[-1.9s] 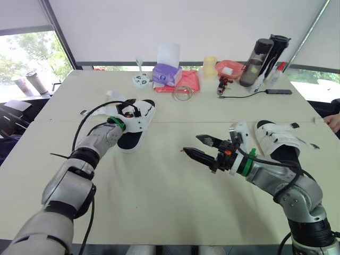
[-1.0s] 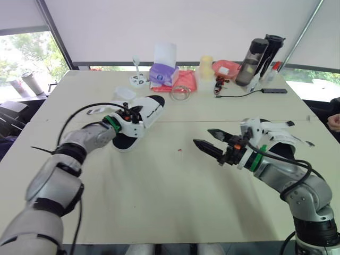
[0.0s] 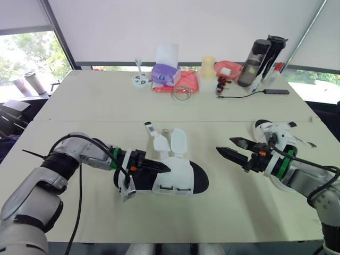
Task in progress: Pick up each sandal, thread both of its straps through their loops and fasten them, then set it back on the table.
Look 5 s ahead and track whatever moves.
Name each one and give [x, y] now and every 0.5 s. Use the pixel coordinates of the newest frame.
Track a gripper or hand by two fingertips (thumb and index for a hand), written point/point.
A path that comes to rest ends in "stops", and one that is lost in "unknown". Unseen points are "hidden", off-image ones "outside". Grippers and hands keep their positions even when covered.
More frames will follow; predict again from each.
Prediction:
left gripper: [171, 170]/[167, 171] [174, 168]/[169, 169] [170, 158]/[161, 172] [150, 150]/[149, 172] [122, 131]/[136, 151] [126, 131]/[145, 136] [127, 135]/[146, 138] [142, 134]/[151, 135] [149, 132]/[153, 133] [151, 129]/[153, 130] [154, 127]/[155, 128]
right gripper: [229, 139]/[216, 148] [228, 140]/[215, 149] [223, 145]/[212, 157] [215, 157]/[208, 174] [202, 174]/[203, 177] [196, 174]/[199, 178] [192, 182]/[193, 185] [189, 181]/[191, 184] [188, 179]/[189, 183] stops

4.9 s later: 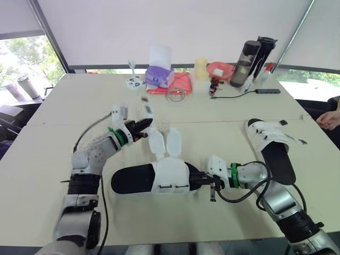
left gripper: [151, 118]/[153, 120] [167, 160]/[165, 163] [167, 161]/[161, 172] [148, 139]/[154, 153] [152, 151]/[159, 166] [161, 172]/[167, 188] [171, 193]/[176, 209] [175, 189]/[177, 195] [174, 168]/[174, 170] [166, 150]/[165, 152] [166, 159]/[165, 160]
hand on the left: [320, 123]/[317, 122] [325, 124]/[321, 125] [326, 124]/[321, 125] [327, 123]/[323, 124] [328, 123]/[325, 124] [329, 123]/[327, 125] [331, 123]/[328, 125] [332, 125]/[329, 128] [333, 126]/[329, 129] [333, 126]/[330, 129] [329, 127]/[325, 129]

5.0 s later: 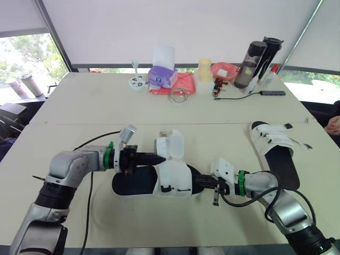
left gripper: [166, 159]/[165, 160] [167, 152]/[166, 153] [169, 157]/[168, 158] [171, 160]/[170, 162] [171, 161]/[170, 163] [170, 160]/[168, 162] [168, 159]/[167, 161] [167, 160]/[166, 161] [167, 163]/[165, 164] [166, 174]/[165, 176] [166, 183]/[163, 184]
right gripper: [191, 179]/[192, 183] [191, 178]/[192, 183] [190, 178]/[192, 183] [190, 178]/[191, 183] [189, 178]/[190, 182] [188, 178]/[189, 182] [188, 177]/[189, 182] [187, 177]/[189, 181] [187, 176]/[188, 180] stops
hand on the left: [329, 127]/[325, 129] [332, 126]/[328, 129] [333, 125]/[329, 127] [332, 123]/[328, 125] [330, 123]/[327, 124] [330, 123]/[327, 125] [330, 123]/[326, 125] [328, 119]/[324, 122] [327, 117]/[323, 120] [326, 115]/[322, 118] [325, 114]/[320, 117]

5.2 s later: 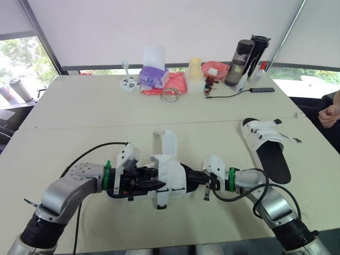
left gripper: [166, 184]/[162, 184] [151, 157]/[158, 177] [151, 185]/[158, 209] [158, 203]/[162, 221] [169, 214]/[171, 219] [164, 227]/[165, 230] [157, 240]/[158, 243] [150, 253]/[152, 254] [158, 201]/[158, 203] [166, 149]/[165, 151] [154, 143]/[157, 146]
right gripper: [184, 175]/[186, 179] [183, 173]/[185, 177] [184, 170]/[186, 175] [187, 171]/[189, 175] [191, 174]/[193, 178] [190, 174]/[191, 178] [186, 172]/[188, 176] [182, 169]/[184, 174] [181, 168]/[183, 173] [180, 167]/[182, 172] [179, 166]/[181, 170]
hand on the left: [324, 113]/[319, 116] [322, 114]/[317, 116] [324, 114]/[319, 117] [327, 116]/[323, 119] [332, 119]/[329, 122] [330, 117]/[325, 120] [325, 115]/[320, 118] [321, 113]/[316, 115] outside outside outside

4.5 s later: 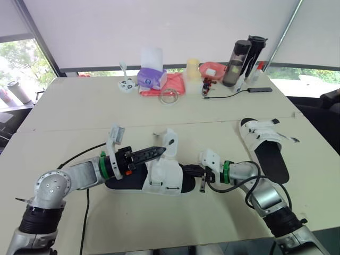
white sandal with black insole: [152, 176] [152, 176] [151, 175] [151, 175] [150, 175] [150, 175] [150, 171] [150, 167] [150, 170] stops
left gripper: [166, 149]/[165, 151] [154, 143]/[157, 146] [141, 137]/[149, 140] [135, 135]/[144, 138] [139, 137]/[144, 140] [142, 140]/[145, 142] [155, 124]/[156, 126] [166, 115]/[166, 118] [158, 125]/[159, 128] [152, 128]/[153, 131] [157, 137]/[157, 140]
right gripper: [180, 167]/[182, 172] [179, 166]/[181, 170] [178, 165]/[180, 169] [177, 164]/[179, 168] [177, 164]/[179, 168] [176, 163]/[178, 167] [178, 161]/[180, 166] [179, 160]/[181, 164] [178, 161]/[180, 165] stops

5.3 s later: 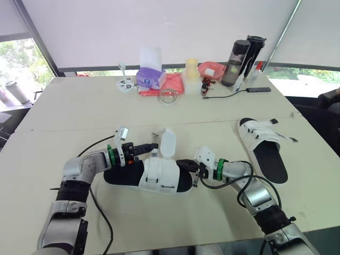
left gripper: [158, 145]/[158, 147] [159, 146]/[158, 148] [130, 142]/[141, 147] [147, 114]/[160, 115] [156, 126]/[163, 123] [163, 124]/[167, 123] [169, 125]/[170, 126] [169, 143]/[169, 145] [162, 122]/[162, 124] [156, 127]/[162, 120] [163, 131]/[173, 121]
hand on the left: outside outside [336, 122]/[329, 122] [326, 117]/[319, 118] [318, 116]/[311, 116] [308, 116]/[302, 114] [300, 116]/[294, 113] outside outside outside outside

